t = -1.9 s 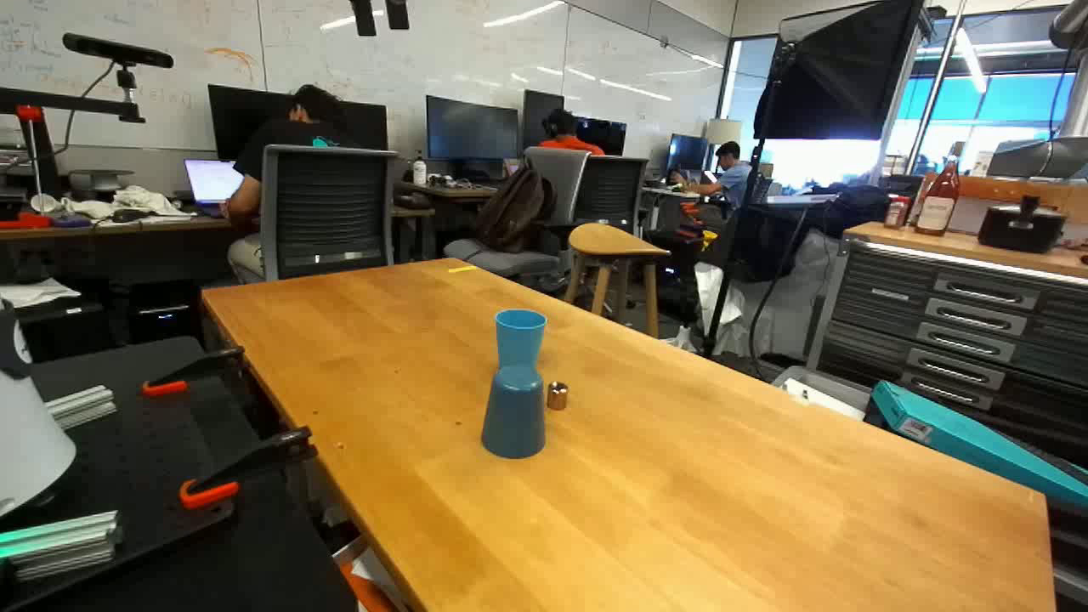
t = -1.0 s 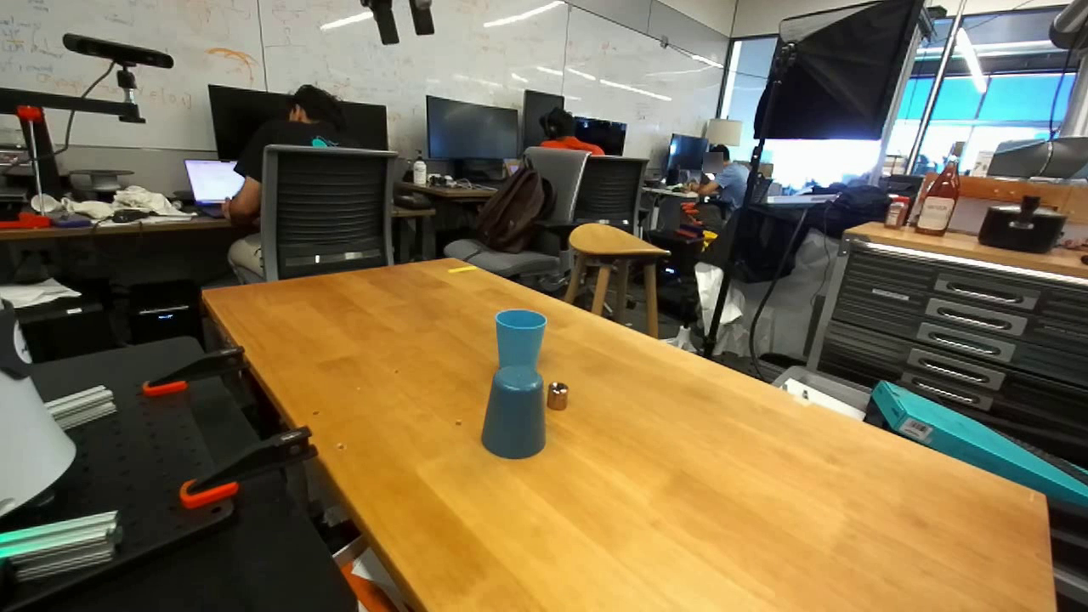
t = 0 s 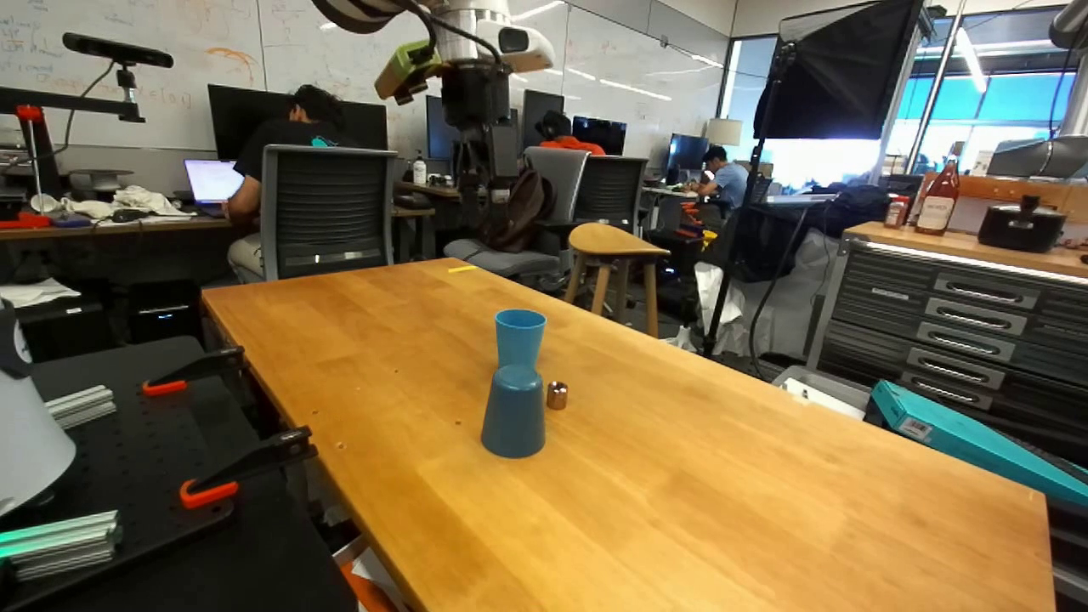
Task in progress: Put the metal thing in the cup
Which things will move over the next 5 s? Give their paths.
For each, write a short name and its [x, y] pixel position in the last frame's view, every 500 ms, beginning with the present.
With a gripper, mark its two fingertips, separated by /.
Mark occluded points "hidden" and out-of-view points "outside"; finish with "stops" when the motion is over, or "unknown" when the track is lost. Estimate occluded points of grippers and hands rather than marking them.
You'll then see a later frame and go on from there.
small shiny metal cylinder: [558, 396] [558, 396] [558, 396] [558, 396] [558, 396] [559, 399] [562, 408] [571, 414] stops
gripper: [499, 225]/[473, 224] [505, 250]/[478, 245] [574, 327]/[540, 314] [581, 379]/[553, 361] [562, 387]/[549, 368] [551, 401]/[547, 382] [549, 422]/[551, 411] [549, 424]/[553, 416] [551, 426]/[560, 406] [554, 432]/[570, 410] [567, 438]/[581, 424]

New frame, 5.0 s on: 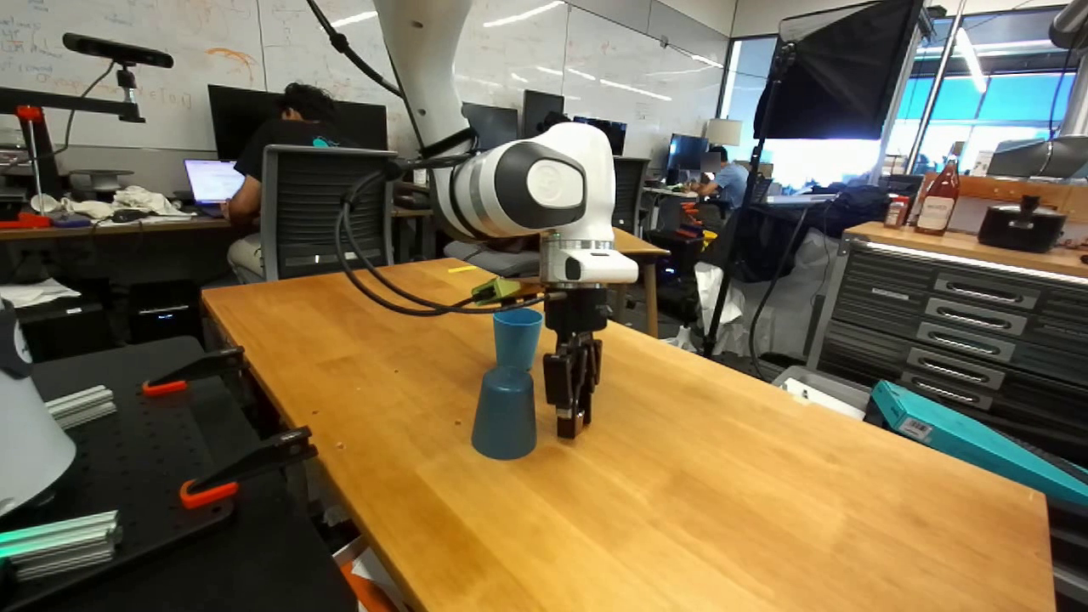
small shiny metal cylinder: [571, 415] [573, 418] [571, 371] [569, 321] [551, 279] [519, 288] hidden hidden hidden hidden hidden
gripper: [567, 438]/[581, 424] [572, 439]/[581, 431] [583, 420]/[592, 413] [584, 345]/[590, 340] [550, 281]/[556, 278] [511, 301]/[517, 298] [516, 320]/[522, 317] [519, 325]/[525, 321] [516, 334]/[523, 330] [513, 339]/[519, 336] [526, 331]/[537, 324]

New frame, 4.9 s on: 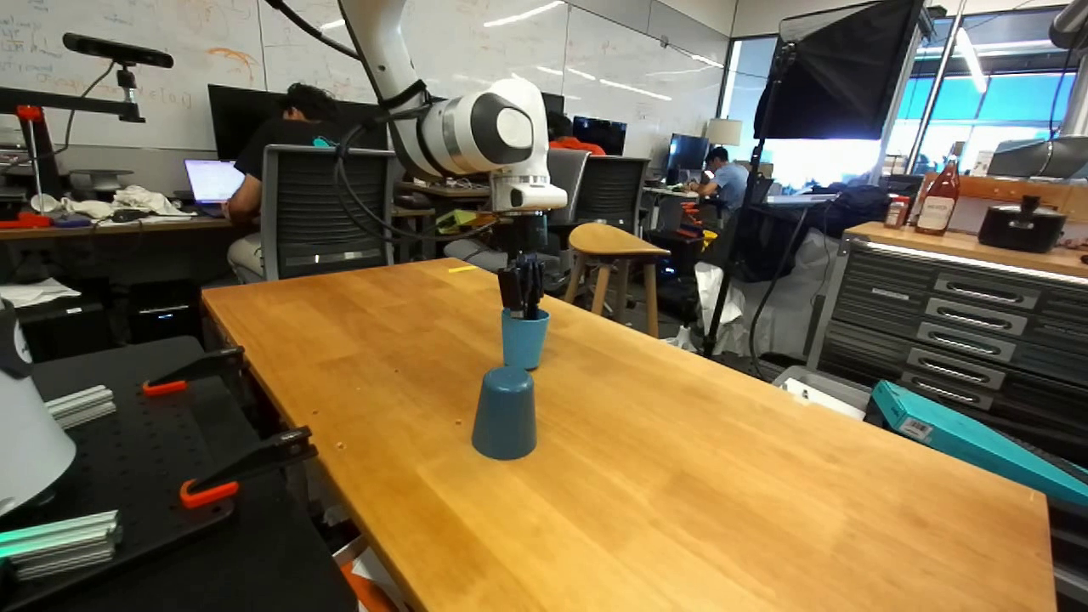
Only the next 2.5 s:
light blue cup: [524, 338] [554, 345] stops
gripper: [522, 334]/[532, 328] [564, 320]/[569, 316] [575, 307]/[576, 306] [619, 247]/[616, 240] [669, 183]/[637, 176] [637, 161]/[599, 147]

